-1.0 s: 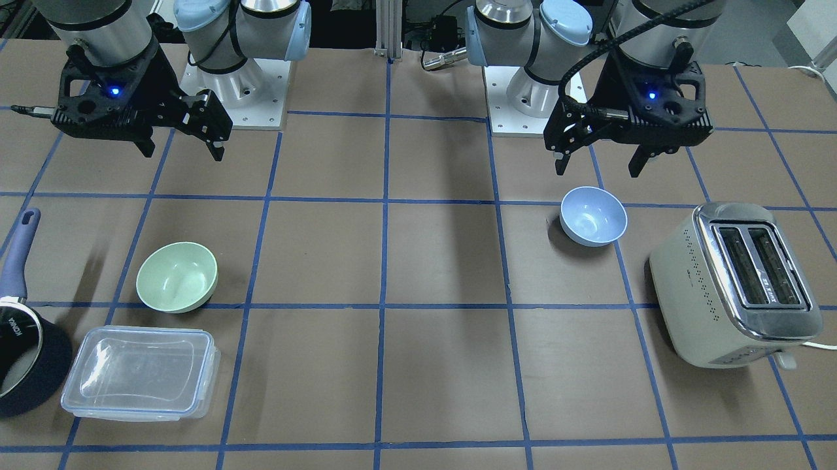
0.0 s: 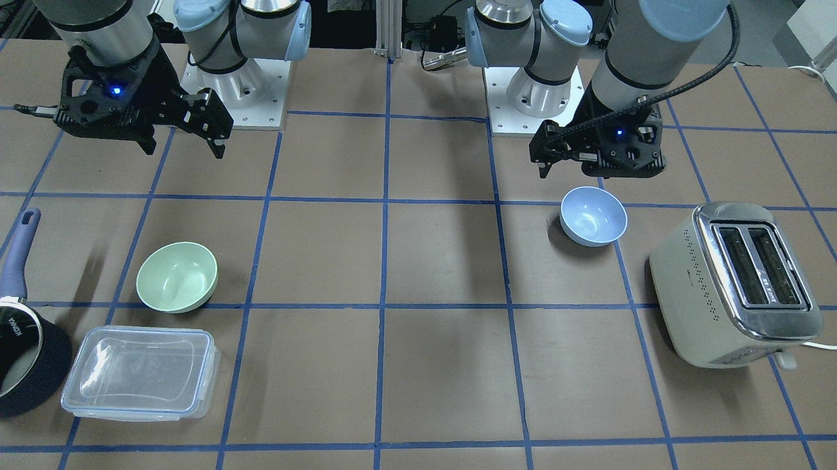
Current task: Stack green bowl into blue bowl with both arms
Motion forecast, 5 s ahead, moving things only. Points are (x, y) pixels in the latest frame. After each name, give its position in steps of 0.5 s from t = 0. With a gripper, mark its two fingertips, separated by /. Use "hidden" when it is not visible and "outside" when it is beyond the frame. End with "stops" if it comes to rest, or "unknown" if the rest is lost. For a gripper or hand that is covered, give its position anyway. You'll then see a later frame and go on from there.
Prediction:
green bowl: (177, 277) (177, 277) (177, 277) (177, 277) (178, 277) (179, 277) (179, 277) (174, 278) (170, 280) (187, 280) (256, 278)
blue bowl: (594, 217) (594, 217) (594, 217) (595, 217) (548, 235) (489, 257) (438, 277) (417, 284) (395, 290) (381, 295) (381, 295)
robot's left gripper: (601, 175)/(543, 175) (590, 192)/(545, 196) (581, 202)/(541, 209) (576, 210)/(554, 213) (559, 221)/(557, 221) (494, 251)/(492, 252) (387, 279)/(384, 279) (355, 283)/(352, 283) (359, 288)/(335, 287) (428, 269)/(370, 261) (577, 227)/(509, 221)
robot's right gripper: (220, 155)/(157, 151) (218, 159)/(156, 155) (163, 210)/(105, 199) (135, 267)/(84, 254) (161, 285)/(115, 274) (175, 289)/(132, 279) (162, 288)/(153, 286) (148, 282)/(145, 282) (138, 276)/(135, 275) (154, 282)/(150, 281) (243, 280)/(240, 280)

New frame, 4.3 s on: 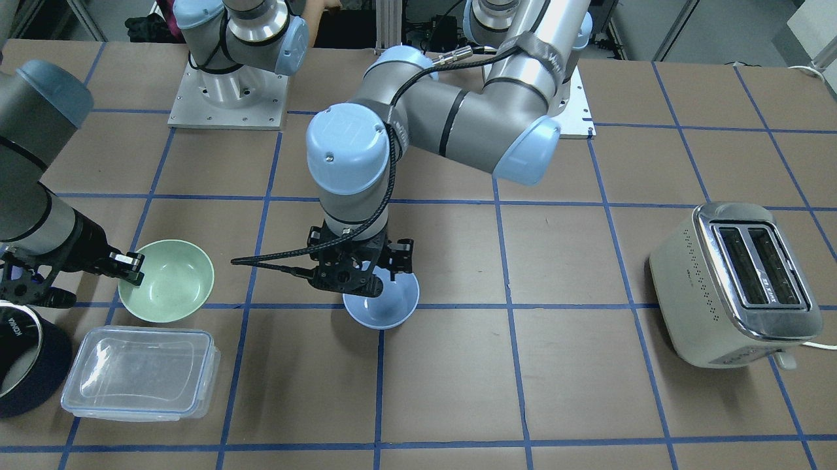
green bowl: (166, 281) (235, 278) (304, 276) (367, 274) (374, 275) (382, 275) (381, 287) stops
robot's left gripper: (394, 277)/(343, 270) (531, 244)/(466, 238) (611, 177)/(545, 173) (612, 146)/(546, 143) (622, 165)/(554, 163) (630, 174)/(561, 174) (629, 174)/(560, 173) (631, 173)/(562, 173) stops
robot's right gripper: (143, 280)/(140, 279) (208, 283)/(205, 283) (299, 272)/(296, 272) (335, 280)/(332, 281) (345, 282)/(342, 283) (352, 282)/(349, 283) (361, 282)/(334, 287) (329, 271)/(275, 274) (230, 214)/(168, 206) (214, 174)/(149, 164) (219, 163)/(154, 156)

